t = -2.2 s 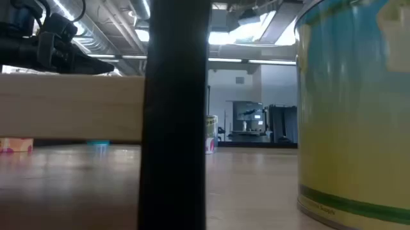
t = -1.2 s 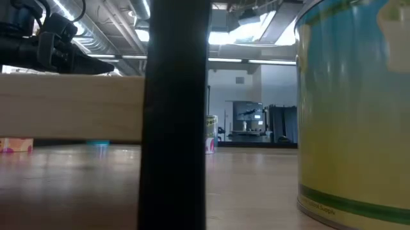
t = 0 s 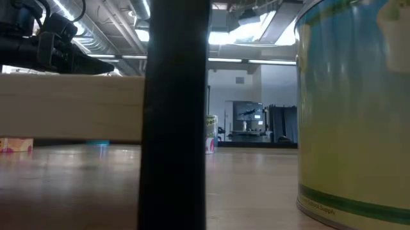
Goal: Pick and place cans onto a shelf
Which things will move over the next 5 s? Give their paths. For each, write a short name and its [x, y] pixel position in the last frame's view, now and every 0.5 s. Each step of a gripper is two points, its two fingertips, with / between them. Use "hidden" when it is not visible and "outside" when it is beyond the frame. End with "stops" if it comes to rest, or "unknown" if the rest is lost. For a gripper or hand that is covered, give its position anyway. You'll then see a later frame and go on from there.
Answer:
left gripper: [114, 67]/[112, 69] [114, 67]/[112, 69] [114, 67]/[112, 69] [113, 52]/[111, 54] [116, 26]/[114, 28] [127, 16]/[125, 18] [131, 9]/[128, 11] stops

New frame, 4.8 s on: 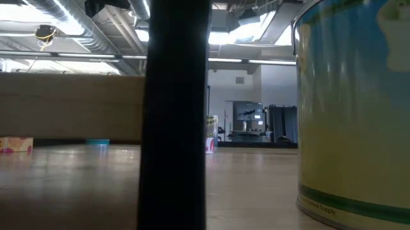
tomato can: hidden hidden hidden hidden hidden hidden hidden [260, 113] [246, 126] [243, 130] [242, 130]
right gripper: outside outside outside outside outside outside [299, 95]/[297, 93] [263, 90]/[262, 88] [251, 104]/[252, 102] [249, 108]/[250, 105] [249, 109]/[248, 105]

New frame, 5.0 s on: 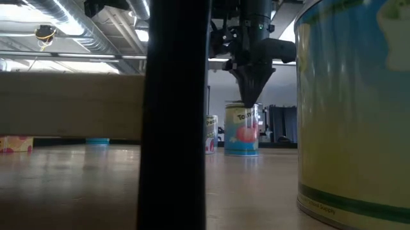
left gripper: [130, 8]/[127, 10] [131, 8]/[129, 10] [131, 6]/[128, 8] [140, 15]/[137, 17] [165, 33]/[163, 34] [191, 51]/[193, 49] [203, 69]/[207, 66] [215, 88]/[221, 83] [222, 101]/[228, 95] [224, 107]/[230, 101] [226, 109]/[232, 102]
right gripper: [249, 109]/[248, 105] [228, 78]/[225, 77] [222, 26]/[219, 24] outside outside outside outside outside outside outside outside

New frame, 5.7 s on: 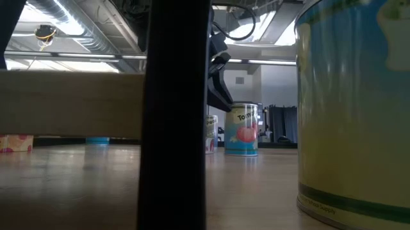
tomato can: [241, 130] [240, 127] [237, 111] [228, 76] [196, 47] [150, 17] [91, 0] [16, 3] hidden hidden hidden
left gripper: [229, 112]/[233, 103] [229, 112]/[232, 107] [230, 93]/[234, 89] [225, 55]/[229, 52] [215, 35]/[220, 33] outside outside outside outside outside outside

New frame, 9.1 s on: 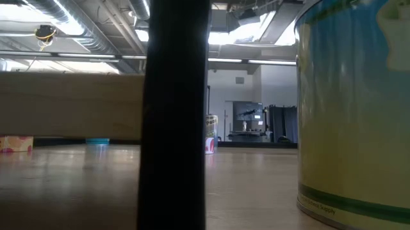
left gripper: outside outside outside outside [101, 11]/[104, 9] [92, 31]/[98, 29] [95, 59]/[102, 58] [101, 89]/[110, 89] [105, 114]/[115, 114] [102, 118]/[113, 118] [103, 121]/[115, 121]

